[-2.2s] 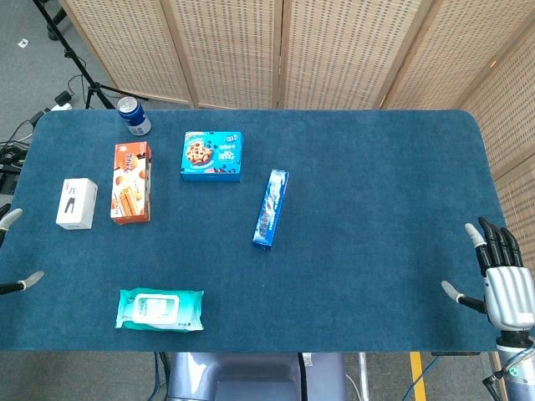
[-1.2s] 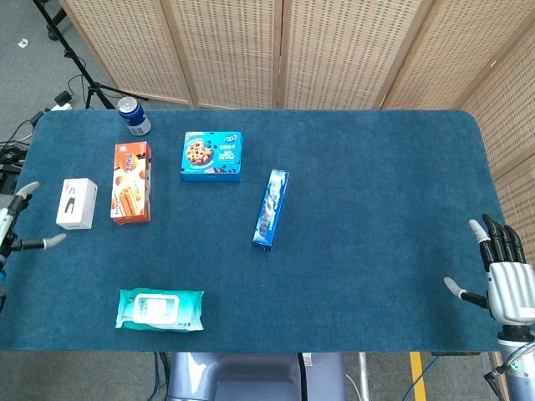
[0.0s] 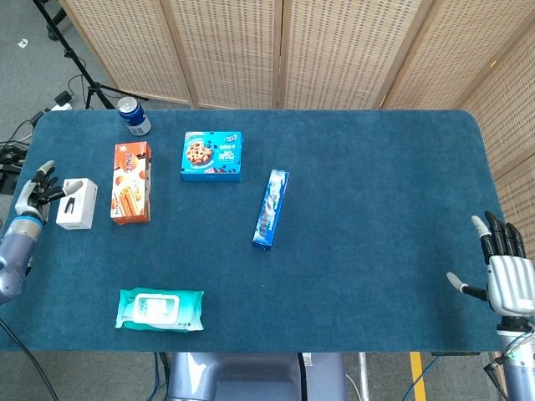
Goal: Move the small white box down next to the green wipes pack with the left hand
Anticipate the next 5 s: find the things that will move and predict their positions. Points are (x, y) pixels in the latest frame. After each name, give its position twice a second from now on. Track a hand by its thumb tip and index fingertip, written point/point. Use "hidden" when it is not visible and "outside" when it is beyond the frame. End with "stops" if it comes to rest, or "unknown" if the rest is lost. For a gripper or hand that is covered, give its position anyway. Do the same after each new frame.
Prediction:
small white box: (77, 204) (85, 207) (95, 211) (96, 212) (96, 212) (97, 212) (93, 210) (83, 199) (117, 235) (143, 263) (144, 263)
left robot hand: (81, 183)/(53, 162) (100, 191)/(76, 165) (106, 205)/(84, 168) (99, 214)/(71, 172) (106, 222)/(75, 185) (109, 221)/(78, 186) (103, 217)/(78, 186) (90, 209)/(74, 177) (118, 250)/(125, 214) (140, 280)/(160, 244) (139, 284)/(160, 241)
right robot hand: (448, 274)/(473, 217) (449, 274)/(475, 217) (451, 274)/(478, 217) (453, 274)/(481, 217) stops

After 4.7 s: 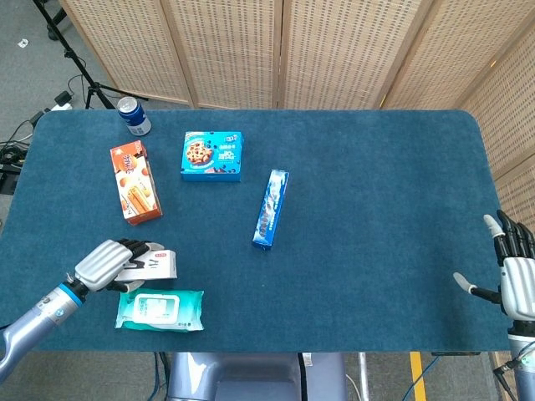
small white box: (145, 266) (142, 261) (142, 261) (142, 261) (139, 260) (132, 268) (133, 276) (142, 261) stops
left robot hand: (142, 282)/(162, 247) (135, 286)/(159, 235) (129, 283)/(152, 233) (129, 275)/(149, 236) (125, 268)/(142, 241) (117, 276)/(134, 252) (120, 279)/(136, 259) (126, 271)/(149, 232) (121, 279)/(144, 230) (131, 279)/(150, 227) (132, 275)/(146, 244)

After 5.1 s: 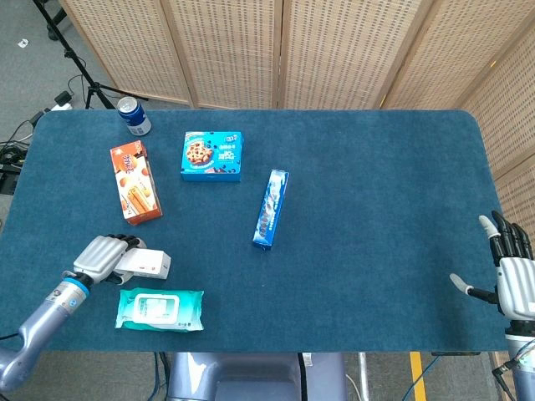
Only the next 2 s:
small white box: (140, 262) (135, 272) (130, 270) (140, 251) (140, 251)
left robot hand: (131, 274)/(145, 248) (125, 281)/(139, 255) (122, 278)/(136, 253) (132, 256)/(152, 222) (116, 256)/(131, 200)

